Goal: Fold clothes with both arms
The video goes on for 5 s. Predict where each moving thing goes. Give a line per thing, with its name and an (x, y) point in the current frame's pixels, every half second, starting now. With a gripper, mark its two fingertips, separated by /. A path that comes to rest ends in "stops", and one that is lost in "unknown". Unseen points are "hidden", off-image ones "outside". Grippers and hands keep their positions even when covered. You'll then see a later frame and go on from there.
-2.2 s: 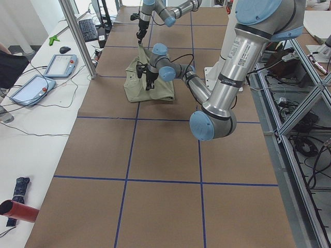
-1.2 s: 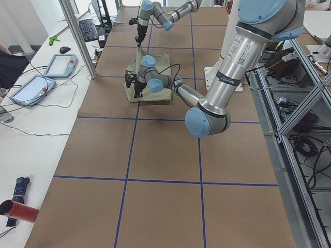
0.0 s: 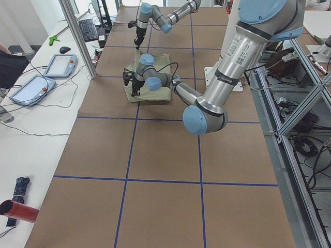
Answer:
olive green shirt: (148, 78) (148, 78) (148, 79) (148, 79) (148, 79) (150, 78) (152, 75) (155, 73) (166, 67) (177, 61) (182, 60)
robot's left gripper: (133, 96)/(133, 96) (134, 98)/(133, 93) (135, 98)/(133, 88) (135, 96)/(133, 86) (135, 96)/(134, 85) (135, 96)/(134, 85) (135, 96)/(134, 85) (136, 95)/(134, 84) (136, 94)/(134, 84) (137, 94)/(135, 83) (147, 90)/(145, 79)
robot's right gripper: (138, 50)/(138, 50) (138, 52)/(140, 50) (145, 54)/(149, 50) (161, 55)/(163, 51) (165, 58)/(167, 54) (167, 59)/(168, 57) (168, 58)/(168, 58) (176, 52)/(176, 52) (198, 47)/(198, 47) (214, 46)/(214, 44) (204, 45)/(204, 42)

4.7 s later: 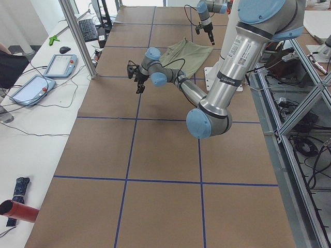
olive green shirt: (182, 59) (182, 60) (182, 60) (182, 60) (182, 60) (182, 60) (181, 61) (178, 63) (172, 68) (164, 71) (157, 74)
robot's left gripper: (138, 93)/(136, 82) (156, 88)/(154, 78) (177, 84)/(172, 75) (186, 84)/(179, 76) (187, 85)/(182, 78) (185, 82)/(184, 80) (183, 81)/(183, 81) (172, 83)/(171, 82) (156, 87)/(155, 87) (137, 88)/(137, 87) (123, 81)/(123, 81)
robot's right gripper: (214, 46)/(213, 43) (196, 44)/(197, 40) (182, 37)/(184, 36) (181, 37)/(183, 35) (181, 37)/(183, 35) (181, 37)/(183, 35) (180, 37)/(182, 36) (179, 37)/(182, 35) stops

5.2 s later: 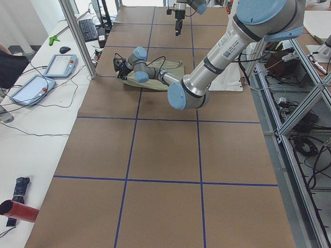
robot's left gripper: (118, 77)/(118, 77) (114, 78)/(115, 73) (114, 79)/(115, 68) (122, 87)/(123, 75) (130, 89)/(132, 77) (135, 88)/(137, 76) stops
robot's right gripper: (177, 37)/(179, 36) (177, 37)/(179, 36) (176, 39)/(178, 37) (171, 46)/(173, 43) (166, 59)/(166, 53) (171, 69)/(169, 62) (174, 70)/(172, 62) (177, 70)/(174, 62) (177, 69)/(174, 61) (176, 68)/(174, 60) (176, 59)/(173, 52)

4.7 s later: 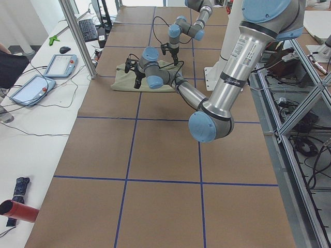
robot's right gripper: (176, 65)/(173, 58) (175, 57)/(172, 50) (169, 63)/(167, 56) (168, 68)/(165, 62) (170, 70)/(168, 66) (169, 69)/(169, 68) (169, 69)/(169, 68) (170, 67)/(169, 67) (169, 63)/(169, 63) (170, 61)/(170, 60) (168, 61)/(166, 56)

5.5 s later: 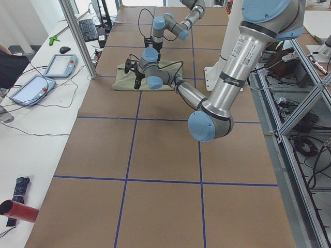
robot's left gripper: (135, 88)/(137, 76) (135, 89)/(137, 77) (135, 89)/(137, 78) (135, 89)/(138, 77) (135, 88)/(138, 77) (135, 88)/(137, 76) (136, 86)/(139, 74) (136, 82)/(139, 70) stops
robot's right gripper: (158, 64)/(156, 57) (148, 66)/(147, 59) (146, 68)/(145, 61) (145, 66)/(144, 59) (144, 65)/(143, 58) (144, 62)/(143, 55) (141, 60)/(140, 53) (143, 65)/(142, 58) (146, 68)/(144, 61) (146, 67)/(144, 60) (143, 63)/(142, 56)

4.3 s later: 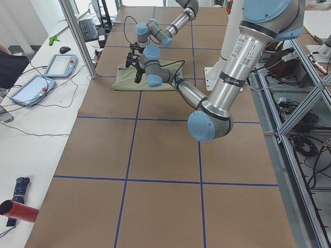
robot's right gripper: (146, 67)/(144, 61) (144, 65)/(143, 58) (142, 61)/(140, 54) (138, 61)/(136, 54) (137, 66)/(135, 59) (137, 67)/(136, 63) (135, 68)/(134, 66) (134, 67)/(134, 67) (132, 64)/(131, 64) (130, 60)/(130, 60) (130, 61)/(128, 55)

